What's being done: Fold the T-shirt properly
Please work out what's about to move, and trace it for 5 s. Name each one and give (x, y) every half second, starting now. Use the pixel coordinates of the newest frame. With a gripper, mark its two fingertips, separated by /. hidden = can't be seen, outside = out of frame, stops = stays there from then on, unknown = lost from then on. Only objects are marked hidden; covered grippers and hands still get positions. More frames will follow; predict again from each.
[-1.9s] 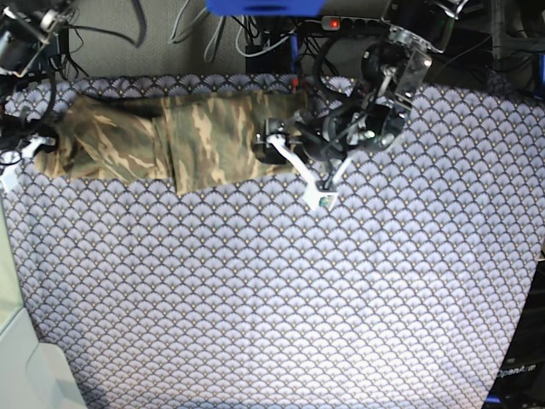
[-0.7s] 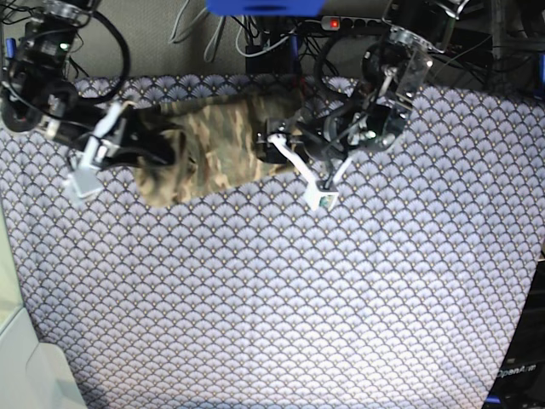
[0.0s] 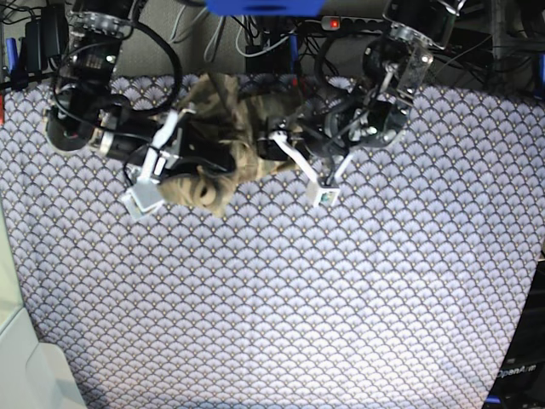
camouflage T-shirt: (231, 145) (234, 143) (237, 141) (240, 141) (243, 141) (241, 140) stops
robot's left gripper: (290, 151)/(258, 148) (292, 152)/(260, 149) (302, 163)/(269, 159) (357, 159)/(326, 165) (401, 156)/(373, 166) (409, 152)/(381, 161) (408, 170)/(378, 178) (396, 182)/(368, 191) (364, 180)/(336, 189) (338, 170)/(306, 174) (340, 173)/(308, 177)
robot's right gripper: (231, 168)/(228, 170) (263, 144)/(261, 146) (276, 147)/(274, 149) (290, 139)/(282, 147) (318, 113)/(307, 127) (301, 153)/(292, 173) (272, 150)/(269, 155) (317, 106)/(315, 110) (274, 141)/(271, 147) (220, 162)/(217, 167) (202, 154)/(199, 157)

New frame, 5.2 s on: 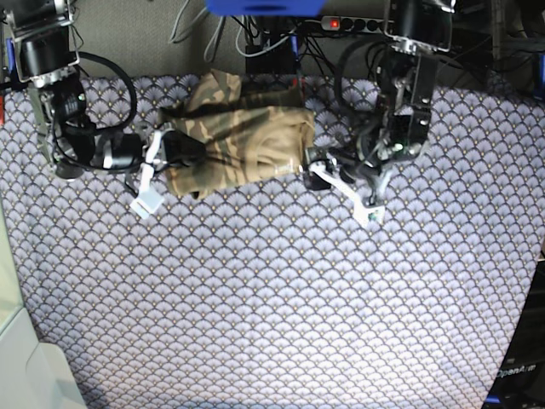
camouflage T-shirt: (237, 139) (236, 139) (235, 139) (235, 139) (235, 139) (235, 139) (234, 139) (236, 140) (236, 159) (238, 180) (246, 198)
robot's left gripper: (338, 172)/(307, 176) (343, 167)/(310, 170) (347, 142)/(325, 145) (331, 152)/(312, 154) (347, 148)/(312, 161) (323, 127)/(290, 143) (299, 135)/(264, 147) (290, 142)/(284, 144) (281, 195)/(275, 195) (288, 220)/(281, 216) (286, 236)/(280, 232)
robot's right gripper: (202, 153)/(199, 155) (190, 184)/(187, 189) (150, 205)/(146, 208) (151, 203)/(147, 207) (155, 201)/(151, 204) (165, 195)/(161, 198) (165, 194)/(161, 197) (164, 194)/(161, 198) (154, 195)/(151, 199) (120, 206)/(116, 209) (142, 192)/(138, 195)

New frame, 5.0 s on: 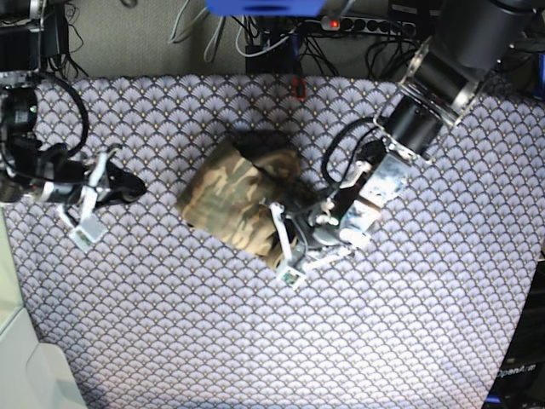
camouflage T-shirt: (246, 198) (246, 199) (250, 199) (250, 210) (244, 213) (235, 226) stops
robot's left gripper: (286, 236)/(280, 232) (284, 239)/(278, 235) (281, 242)/(275, 238) (262, 260)/(256, 256) (236, 258)/(231, 253) (231, 287)/(211, 262) (275, 312)/(244, 283) (356, 237)/(355, 237) (412, 189)/(411, 189) (415, 181)/(415, 181) (403, 201)/(401, 201)
robot's right gripper: (142, 192)/(138, 195) (169, 215)/(165, 218) (193, 202)/(189, 205) (204, 164)/(201, 168) (213, 155)/(210, 160) (214, 156)/(210, 160) (196, 167)/(193, 171) (189, 210)/(185, 215) (248, 215)/(244, 219) (251, 188)/(247, 191) (255, 188)/(252, 192)

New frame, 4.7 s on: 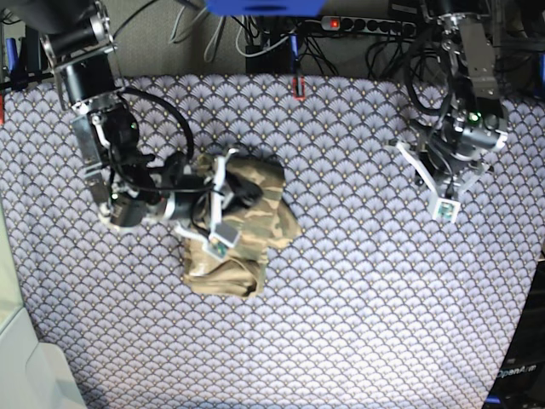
camouflage T-shirt: (238, 228) (236, 228) (234, 228) (234, 228) (234, 228) (233, 228) (233, 228) (233, 228) (231, 226) (225, 224) (222, 222)
robot's left gripper: (415, 181)/(415, 181) (392, 224)/(372, 221) (320, 238)/(287, 231) (311, 244)/(309, 244) (297, 238)/(296, 238) (256, 239)/(255, 239) (262, 241)/(262, 241) (300, 241)/(299, 241) (269, 234)/(269, 234) (247, 230)/(246, 230) (248, 219)/(248, 219)
robot's right gripper: (257, 192)/(253, 196) (245, 188)/(242, 191) (235, 194)/(232, 198) (236, 194)/(232, 198) (235, 195)/(232, 198) (234, 195)/(231, 199) stops

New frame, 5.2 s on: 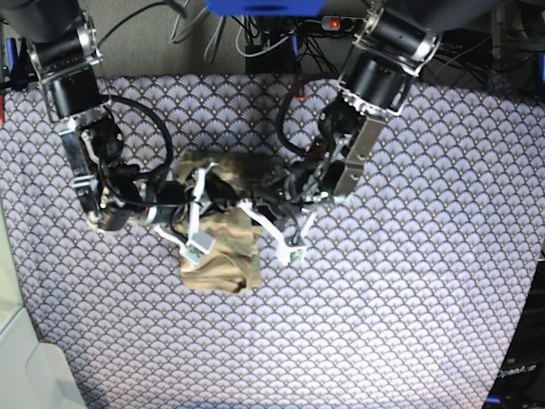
robot's left gripper: (244, 218)/(244, 218) (281, 239)/(281, 239) (385, 176)/(384, 176) (399, 140)/(399, 140) (390, 61)/(390, 61) (382, 5)/(381, 5) outside (378, 4)/(378, 4) (357, 15)/(357, 15) (348, 13)/(348, 13) (344, 17)/(344, 17)
robot's right gripper: (234, 199)/(230, 202) (232, 198)/(229, 202) (233, 181)/(230, 185) (188, 191)/(184, 196) (105, 116)/(100, 120) (72, 59)/(67, 62) (96, 13)/(91, 15) outside (165, 7)/(161, 7) (169, 18)/(165, 18) (171, 14)/(166, 14)

